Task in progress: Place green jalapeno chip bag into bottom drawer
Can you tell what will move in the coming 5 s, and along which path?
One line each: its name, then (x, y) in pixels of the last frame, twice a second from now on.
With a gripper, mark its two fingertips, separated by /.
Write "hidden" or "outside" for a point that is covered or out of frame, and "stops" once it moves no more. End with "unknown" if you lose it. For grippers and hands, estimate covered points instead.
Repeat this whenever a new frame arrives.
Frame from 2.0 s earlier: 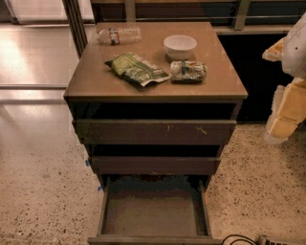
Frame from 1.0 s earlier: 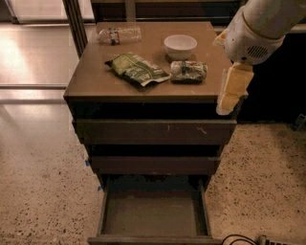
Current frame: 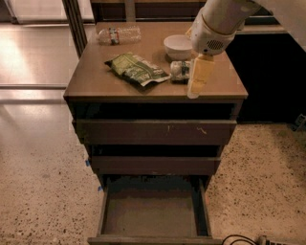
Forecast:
green jalapeno chip bag: (137, 69) (137, 69) (137, 69) (137, 69) (137, 69) (136, 68) (134, 66) (134, 66) (134, 66) (131, 63) (127, 59)
robot gripper: (192, 96)/(186, 35) (169, 89)/(161, 37) (158, 86)/(150, 37) (151, 85)/(140, 37) (143, 87)/(131, 47) (139, 86)/(128, 58) (133, 77)/(131, 65) (133, 76)/(131, 66) (133, 76)/(131, 67) (127, 61)/(125, 55) (118, 45)/(115, 41)

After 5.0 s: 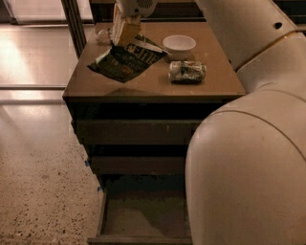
green jalapeno chip bag: (127, 59) (134, 78) (141, 97) (159, 127) (162, 135) (162, 141) (165, 147) (169, 164) (173, 180) (175, 194) (172, 203)
robot gripper: (118, 45)/(115, 41) (124, 63)/(120, 57) (130, 80)/(126, 74) (152, 114)/(149, 109) (157, 124)/(153, 119) (157, 131)/(154, 126) (159, 139)/(156, 134) (164, 156)/(161, 151) (169, 173)/(166, 168) (171, 187)/(170, 182) (171, 196)/(170, 191)

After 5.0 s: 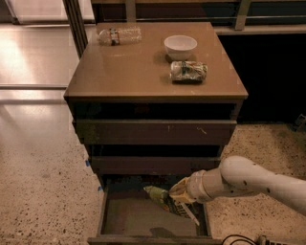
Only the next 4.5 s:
green jalapeno chip bag: (172, 203) (170, 211) (168, 212) (163, 211) (161, 214) (161, 219) (161, 224) stops
robot gripper: (171, 196)/(170, 191) (168, 204)/(167, 200) (167, 206)/(166, 201) (162, 205)/(161, 201) (160, 208)/(159, 204) (160, 214)/(158, 209) (160, 222)/(158, 218) (160, 222)/(158, 218) (160, 222)/(158, 218) (158, 227)/(158, 214)

